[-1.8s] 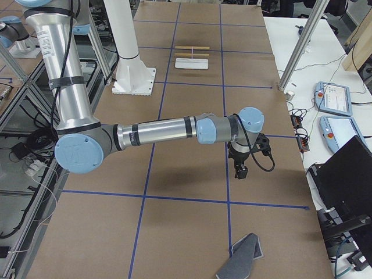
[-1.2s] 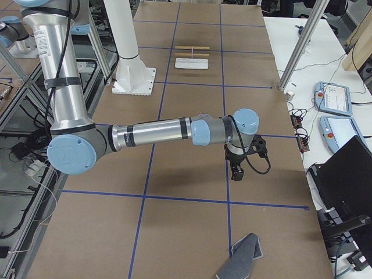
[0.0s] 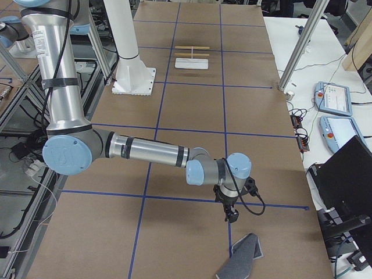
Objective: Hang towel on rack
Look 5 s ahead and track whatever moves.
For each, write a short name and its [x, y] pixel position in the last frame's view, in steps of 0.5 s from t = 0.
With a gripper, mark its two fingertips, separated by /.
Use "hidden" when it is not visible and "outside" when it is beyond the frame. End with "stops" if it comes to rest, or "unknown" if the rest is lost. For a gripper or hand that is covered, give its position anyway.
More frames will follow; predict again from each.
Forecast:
grey towel: [240, 259] [240, 259] [240, 259] [240, 259] [240, 260] [240, 260] [246, 247] [252, 235] [252, 199] [240, 123] [231, 89]
robot's left gripper: outside/[218, 0] outside/[218, 0] outside/[217, 1] outside/[217, 1] outside/[217, 1] outside/[217, 1] outside/[217, 1] outside/[218, 0] outside/[224, 1] [227, 10]/[232, 11] [227, 24]/[234, 23]
robot's right gripper: [217, 201]/[226, 218] [225, 228]/[237, 243] [234, 242]/[250, 254] [235, 240]/[250, 250] [235, 241]/[249, 249] [239, 244]/[250, 250] [246, 247]/[247, 247] [264, 234]/[265, 234] [258, 173]/[258, 174] [238, 108]/[238, 109] [228, 71]/[228, 72]

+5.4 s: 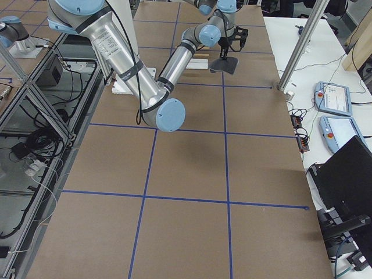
grey towel: [224, 65] [222, 53] [223, 49] [223, 46] [224, 43] [224, 42] [224, 42] [218, 46] [213, 51] [207, 53] [200, 50]
robot's left gripper: [221, 36]/[228, 34] [213, 46]/[219, 43] [210, 47]/[215, 43] [210, 46]/[214, 42] [212, 44]/[215, 39] [215, 43]/[217, 36] [216, 42]/[217, 37] [216, 39]/[216, 39] [216, 38]/[216, 38] [215, 36]/[215, 36] [209, 32]/[209, 32]
robot's right gripper: [224, 56]/[224, 56] [223, 45]/[223, 46] [223, 42]/[223, 42] [225, 40]/[225, 40] [226, 36]/[226, 37] [226, 35]/[226, 35] [226, 35]/[226, 35] [226, 34]/[226, 35] [227, 35]/[227, 36] [226, 42]/[222, 53] [227, 50]/[222, 65]

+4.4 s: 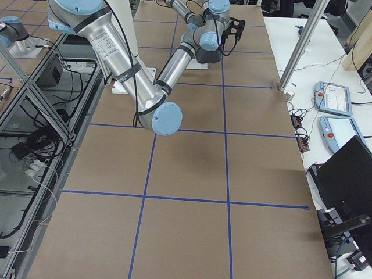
grey towel: [208, 54] [201, 51] [195, 47] [192, 48] [191, 48] [192, 48] [194, 47] [195, 50] [195, 53] stops
robot's left gripper: [215, 36]/[215, 36] [211, 33]/[211, 33] [201, 33]/[201, 33] [196, 35]/[196, 34] [193, 30]/[193, 30] [196, 27]/[196, 27] [196, 26]/[196, 26] [197, 27]/[197, 27] [199, 28]/[201, 22] [213, 19]/[215, 12] [222, 9]/[222, 8]
robot's right gripper: [226, 39]/[223, 49] [227, 47]/[222, 63] [228, 61]/[222, 76] [229, 74]/[224, 89] [231, 79]/[226, 95] [234, 85]/[229, 100] [236, 88]/[231, 103] [236, 91]/[231, 106] [236, 93]/[231, 108] [236, 100]/[232, 116] [234, 119]/[233, 136]

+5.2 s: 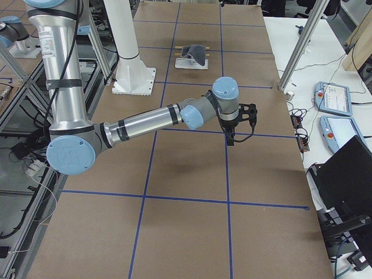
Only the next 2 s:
robot's left gripper: [224, 5]/[223, 6] outside/[223, 1] outside outside outside
robot's right gripper: [232, 126]/[232, 143] [230, 137]/[231, 155] [228, 153]/[232, 172] [224, 163]/[228, 182] [225, 159]/[230, 178]

